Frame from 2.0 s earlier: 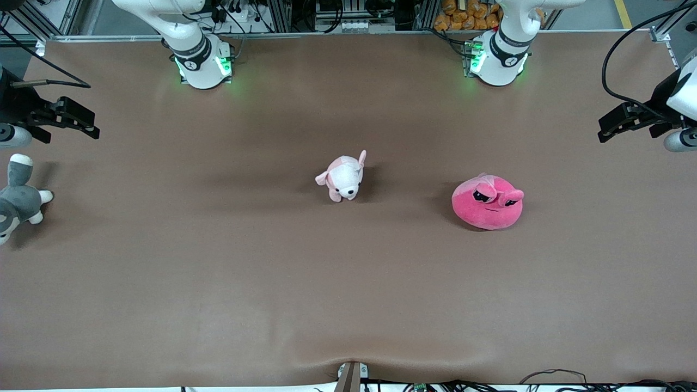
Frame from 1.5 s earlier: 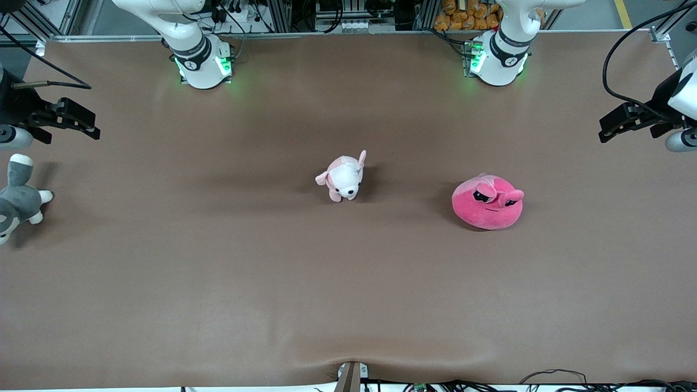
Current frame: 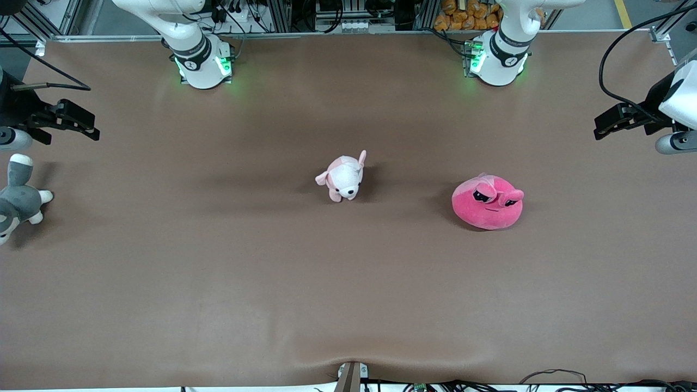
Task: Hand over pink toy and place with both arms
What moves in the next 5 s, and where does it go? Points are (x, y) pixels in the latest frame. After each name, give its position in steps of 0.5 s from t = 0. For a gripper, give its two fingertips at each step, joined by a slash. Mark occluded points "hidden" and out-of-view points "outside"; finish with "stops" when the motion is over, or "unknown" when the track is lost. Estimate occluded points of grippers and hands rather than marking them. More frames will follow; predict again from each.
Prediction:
robot's left gripper: (600, 138)/(647, 132) (597, 135)/(643, 129) (592, 134)/(637, 129) (582, 140)/(622, 133) (567, 146)/(601, 129) (546, 163)/(565, 133) (533, 193)/(538, 158) (540, 206)/(536, 170) (534, 211)/(527, 176) (525, 208)/(518, 174) (517, 210)/(509, 178)

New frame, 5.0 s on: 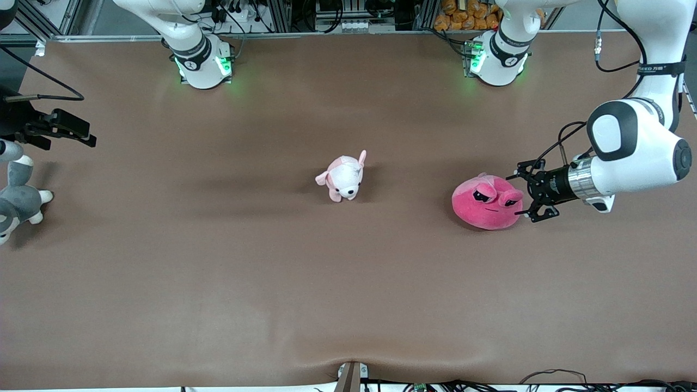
round pink plush toy: (488, 203) (488, 203) (488, 203) (486, 205) (474, 209) (450, 209) (419, 203) (374, 182) (332, 166) (314, 174) (295, 182)
robot's left gripper: (517, 210)/(509, 178) (512, 211)/(504, 182) (503, 207)/(498, 191) (499, 204)/(497, 199) (491, 206)/(490, 202) (477, 208)/(476, 203) (422, 190)/(420, 185) (364, 160)/(362, 155) (333, 151)/(332, 145) (323, 158)/(321, 153) (324, 161)/(321, 151)
robot's right gripper: (51, 145)/(93, 142) (50, 146)/(92, 143) (50, 146)/(92, 143) (50, 146)/(92, 143) (50, 153)/(90, 151) (49, 187)/(90, 184) (144, 166)/(176, 180) (244, 137)/(257, 173) (291, 140)/(289, 183) (317, 132)/(316, 166) (311, 150)/(310, 163)

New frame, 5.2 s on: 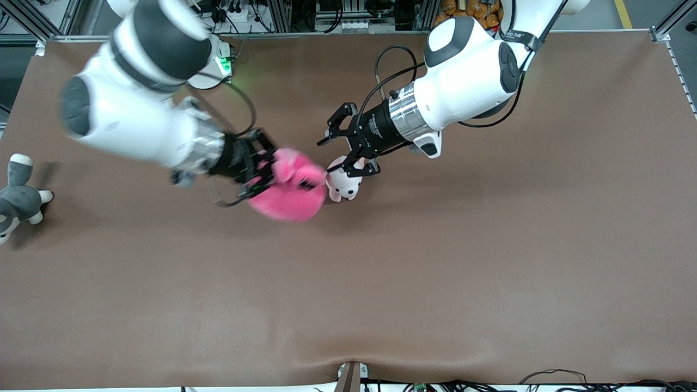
round pink plush toy: (286, 186) (187, 218) (151, 236) (149, 238) (145, 242) stops
robot's left gripper: (328, 167)/(319, 144) (350, 177)/(335, 135) (411, 179)/(397, 138) (453, 175)/(463, 138) (482, 172)/(514, 148) (569, 156)/(612, 143) (604, 135)/(651, 125) (587, 99)/(634, 91) (582, 95)/(627, 88) (578, 100)/(622, 94) (583, 107)/(627, 100)
robot's right gripper: (285, 169)/(284, 177) (171, 207)/(170, 214) (129, 227)/(129, 233) (124, 224)/(125, 237) (98, 210)/(112, 236) (73, 179)/(118, 184) (51, 148)/(97, 151) (68, 137)/(112, 139) (67, 143)/(113, 139) stops

